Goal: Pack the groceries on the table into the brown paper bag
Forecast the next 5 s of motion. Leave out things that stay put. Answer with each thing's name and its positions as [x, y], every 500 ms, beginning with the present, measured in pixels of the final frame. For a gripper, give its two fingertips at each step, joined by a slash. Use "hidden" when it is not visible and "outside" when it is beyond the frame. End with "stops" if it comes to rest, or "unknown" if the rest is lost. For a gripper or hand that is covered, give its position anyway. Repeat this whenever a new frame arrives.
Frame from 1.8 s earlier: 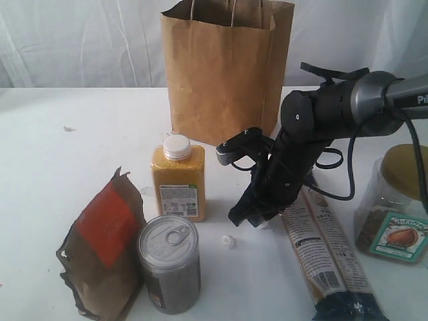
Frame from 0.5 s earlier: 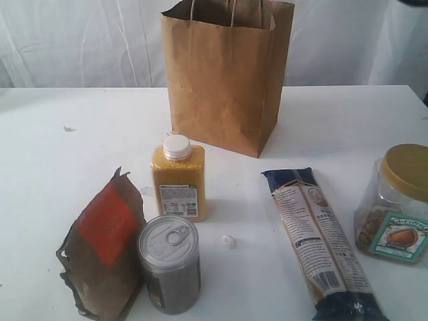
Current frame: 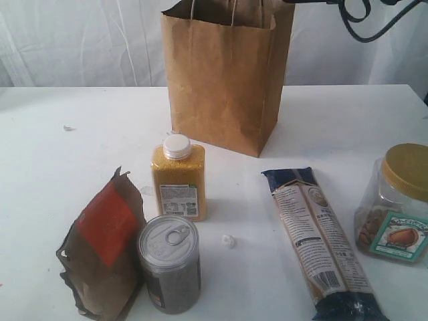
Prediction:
robot's right gripper: outside outside outside outside [229, 7]/[249, 4] [225, 6]/[241, 1] [245, 111]/[245, 110] [228, 240]/[230, 238] [217, 248]/[228, 232] [222, 248]/[228, 239] [250, 255]/[255, 250]

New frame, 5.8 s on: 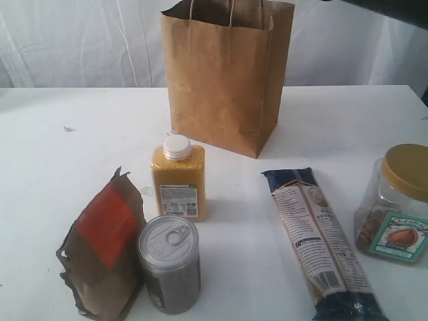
robot's right gripper: outside outside outside outside outside outside/[267, 4] [318, 56]/[318, 56] [313, 205]/[313, 205] [256, 270]/[256, 270] [263, 281]/[263, 281] [220, 266]/[222, 263]

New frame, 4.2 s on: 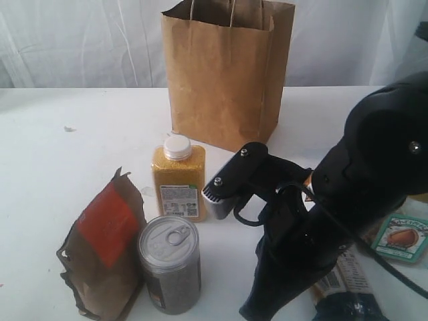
can with silver pull-tab lid: [170, 264] [170, 264] [170, 264] [170, 264] [170, 264] [170, 264] [170, 260] [170, 252] [169, 249] [166, 245] [173, 204]
robot's right gripper: [262, 280]/[262, 280] [252, 268]/[252, 268] [211, 281]/[225, 257] [197, 297]/[225, 250] [195, 296]/[224, 249] [157, 271]/[186, 220] [158, 272]/[185, 214] [160, 269]/[184, 216] [161, 262]/[186, 215] [143, 282]/[177, 237] [156, 256]/[200, 214]

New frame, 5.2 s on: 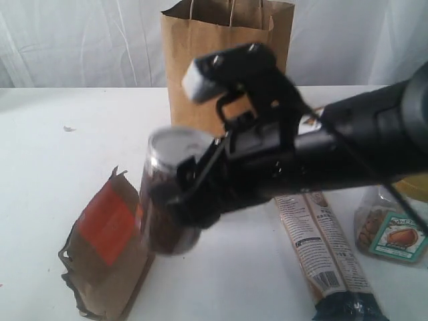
can with silver pull-tab lid: [175, 191] hidden hidden hidden hidden hidden [231, 2] hidden hidden hidden hidden
robot's right gripper: [153, 192]/[204, 160] outside outside outside outside outside outside outside outside outside [215, 3]/[254, 3]

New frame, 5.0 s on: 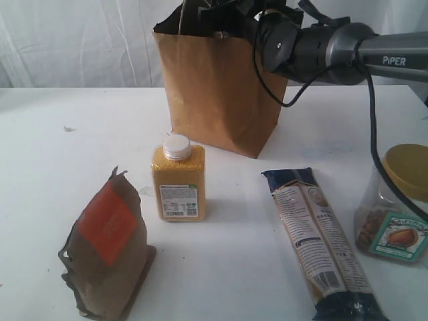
yellow bottle with white cap: [179, 179] [179, 179] [179, 179] [179, 179] [179, 179] [179, 179] [179, 179] [179, 179] [179, 179] [181, 180] [198, 183]
robot's right gripper: [214, 3]/[254, 4] [208, 1]/[250, 1] [201, 2]/[247, 1] outside [187, 13]/[238, 7] [157, 123]/[190, 108] [208, 161]/[227, 119] [186, 167]/[206, 126] [175, 191]/[194, 152] [175, 188]/[193, 165] [183, 183]/[204, 163]

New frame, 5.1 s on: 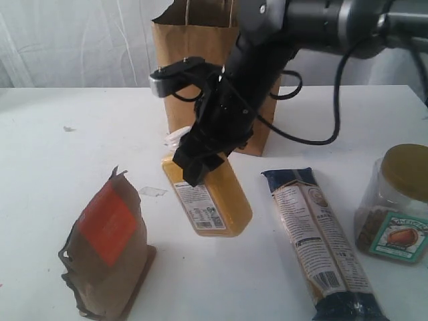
yellow bottle with white cap: [205, 184] [249, 84] hidden [284, 8] [258, 1] [263, 0] [277, 0] [272, 0] [260, 0] [254, 1] [241, 1]
robot's right gripper: [187, 179]/[211, 159] [230, 69]/[266, 48] outside outside outside outside outside outside outside outside outside

